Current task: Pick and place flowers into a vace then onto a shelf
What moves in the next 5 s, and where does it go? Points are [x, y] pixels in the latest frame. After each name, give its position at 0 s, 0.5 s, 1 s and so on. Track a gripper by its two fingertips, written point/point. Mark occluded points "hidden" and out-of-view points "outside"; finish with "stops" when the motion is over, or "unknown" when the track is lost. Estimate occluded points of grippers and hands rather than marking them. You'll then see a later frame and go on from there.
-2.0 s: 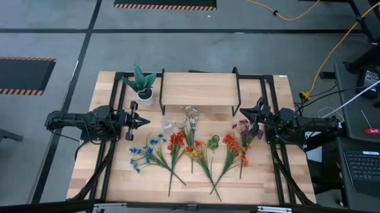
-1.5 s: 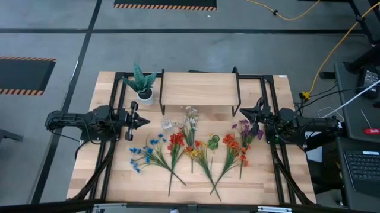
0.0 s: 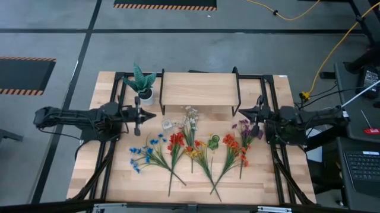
robot's left gripper: [157, 115]/[157, 115] [156, 113]/[156, 114] [156, 120]/[156, 120] [163, 131]/[163, 131] [166, 144]/[166, 144] stops
robot's right gripper: [238, 111]/[238, 111] [229, 120]/[229, 120] [225, 143]/[225, 143] [222, 151]/[222, 151] [218, 163]/[218, 163] [215, 175]/[215, 175] [214, 175]/[214, 175] [214, 175]/[214, 173] [213, 177]/[214, 171] stops

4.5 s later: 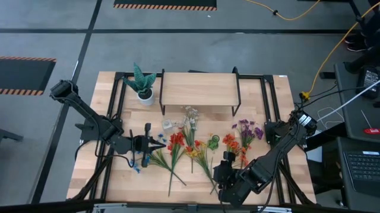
robot's right gripper: [213, 179]/[214, 169] [213, 179]/[214, 169] [213, 181]/[215, 172] [211, 181]/[214, 173] [208, 175]/[212, 168] [206, 174]/[211, 167] [203, 174]/[208, 167] [203, 172]/[207, 166] [206, 169]/[206, 167] [210, 166]/[210, 166] [214, 171]/[214, 171]

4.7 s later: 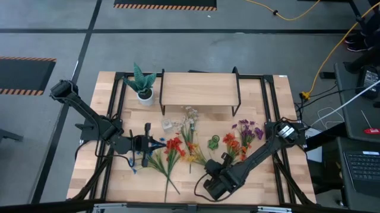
yellow flower bunch: [199, 160] [204, 163] [204, 160] [204, 156] [202, 151] [204, 139] [211, 132] [219, 129] stops
robot's right gripper: [211, 168]/[212, 168] [216, 174]/[216, 173] [219, 167]/[220, 167] [219, 163]/[219, 163] [216, 160]/[216, 160] [217, 146]/[217, 145] [213, 142]/[213, 141] [216, 133]/[216, 133] [214, 133]/[214, 133] [211, 134]/[211, 134] [216, 134]/[216, 133]

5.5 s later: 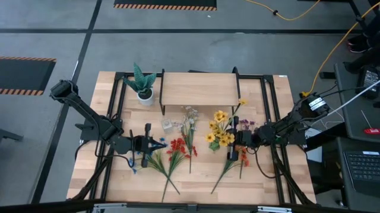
yellow flower bunch: [221, 130] [214, 130] [207, 131] [202, 130] [200, 130] [204, 134] [211, 136] [216, 138] stops
robot's right gripper: [215, 135]/[215, 135] [211, 136]/[211, 136] [209, 136]/[209, 136] [202, 135]/[202, 135] [202, 135]/[202, 134] [203, 138]/[204, 135] [206, 138]/[207, 135] [208, 136]/[210, 132] [209, 139]/[213, 131] [212, 148]/[216, 137] [222, 153]/[227, 142]

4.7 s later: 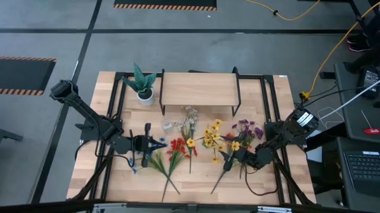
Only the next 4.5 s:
robot's right gripper: [216, 147]/[221, 137] [223, 154]/[227, 143] [226, 152]/[229, 146] [227, 152]/[227, 152] [223, 161]/[223, 160] [218, 163]/[218, 163] [227, 165]/[227, 165] [237, 172]/[237, 172] [232, 170]/[232, 170] [229, 172]/[231, 171]

